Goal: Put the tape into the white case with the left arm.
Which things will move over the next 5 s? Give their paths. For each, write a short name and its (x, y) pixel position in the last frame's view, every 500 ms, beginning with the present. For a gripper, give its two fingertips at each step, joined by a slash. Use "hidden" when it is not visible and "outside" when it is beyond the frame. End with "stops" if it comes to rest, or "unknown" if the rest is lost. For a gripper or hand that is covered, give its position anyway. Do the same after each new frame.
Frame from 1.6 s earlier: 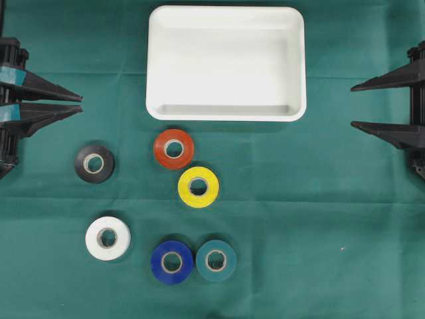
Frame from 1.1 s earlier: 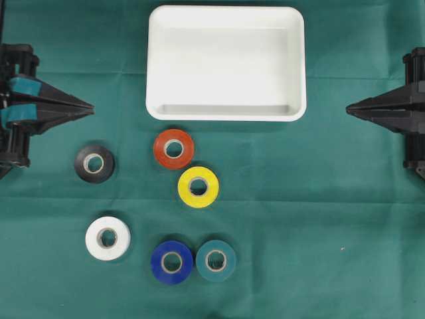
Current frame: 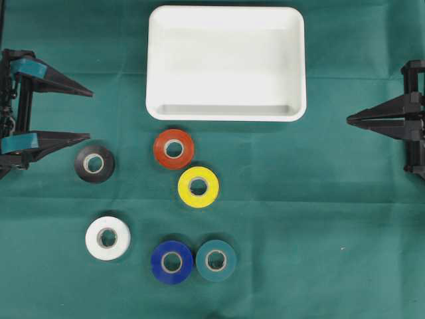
robot's left gripper: (90, 89)/(86, 143) (97, 96)/(94, 148) (112, 104)/(109, 153) (125, 111)/(122, 159) (129, 115)/(125, 162) (152, 139)/(145, 186) (180, 166)/(172, 210) (194, 176)/(185, 219) (200, 180)/(191, 221) (203, 182)/(195, 223) (200, 196)/(198, 207)
robot's right gripper: (353, 116)/(353, 116) (360, 125)/(360, 125) (361, 130)/(361, 130) stops

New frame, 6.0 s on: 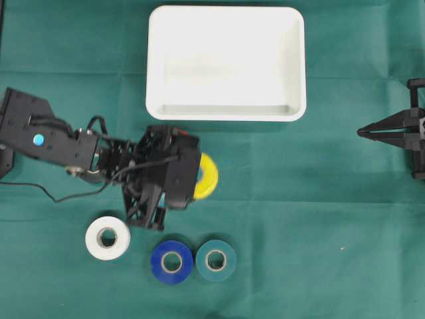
yellow tape roll: (197, 176) (207, 121) (241, 96) (259, 81) (262, 83) (260, 91) stops
robot's left gripper: (197, 186)/(194, 199) (209, 128)/(209, 139) (244, 104)/(244, 116) (263, 85)/(263, 97) (268, 77)/(266, 112) (254, 81)/(251, 121) (215, 98)/(209, 140) (171, 108)/(165, 151) (157, 117)/(150, 159) (150, 138)/(139, 180) (139, 178)/(120, 218)

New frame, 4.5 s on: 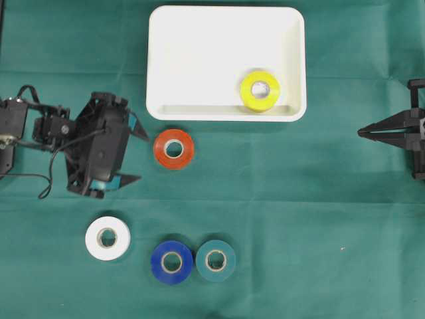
white tape roll: (108, 238) (108, 238) (108, 238) (108, 238) (108, 238) (108, 237) (111, 236) (110, 240) (110, 232) (139, 192) (170, 139)
robot's left gripper: (150, 137)/(140, 179) (139, 177)/(121, 217) (131, 192)/(110, 230) (127, 194)/(106, 231) (127, 205)/(104, 239) (131, 207)/(109, 240) (122, 221)/(116, 230) (121, 225)/(115, 234) (116, 221)/(109, 231) (148, 175)/(143, 186) (177, 113)/(176, 124)

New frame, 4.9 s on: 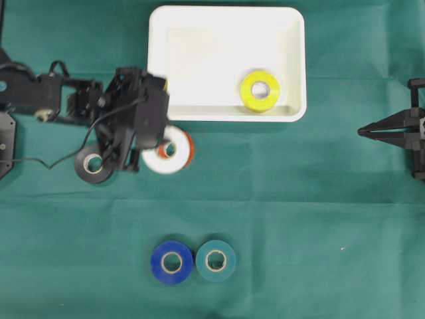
white tape roll: (166, 150) (180, 106) (187, 89) (187, 88) (186, 86) stops
robot's left gripper: (171, 128)/(169, 139) (186, 73)/(187, 84) (191, 67)/(192, 77) (187, 67)/(188, 77) (185, 52)/(190, 91) (171, 62)/(174, 103) (146, 80)/(146, 123) (140, 109)/(134, 151) (114, 140)/(101, 182) (104, 141)/(91, 184) (105, 142)/(92, 184)

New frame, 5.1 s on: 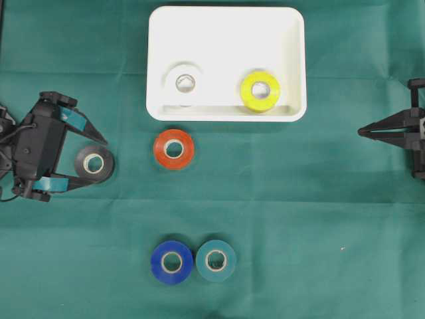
blue tape roll: (172, 263) (172, 263) (172, 263) (172, 263) (172, 263) (172, 261) (171, 258) (167, 258) (162, 250) (178, 194) (199, 134)
robot's left gripper: (106, 142)/(94, 184) (126, 162)/(111, 201) (154, 204)/(136, 242) (178, 228)/(162, 266) (187, 232)/(172, 270) (187, 224)/(173, 260) (182, 235)/(177, 249) (178, 240)/(174, 250) (169, 237)/(164, 249) (187, 181)/(183, 192) (206, 104)/(204, 115)

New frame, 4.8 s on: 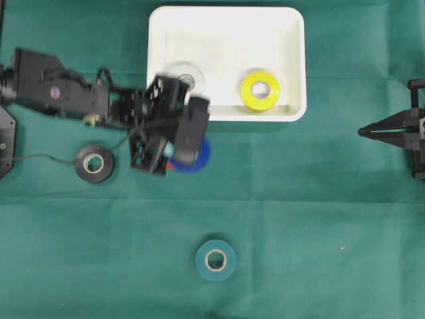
blue tape roll: (189, 152) (212, 107) (224, 83) (227, 79) (225, 74) stops
robot's left gripper: (198, 133)/(195, 144) (217, 74)/(215, 85) (232, 57)/(231, 68) (230, 57)/(229, 70) (230, 45)/(226, 87) (208, 62)/(204, 106) (173, 89)/(169, 134) (138, 100)/(134, 145) (116, 110)/(109, 156) (115, 111)/(109, 156) (126, 124)/(117, 168)

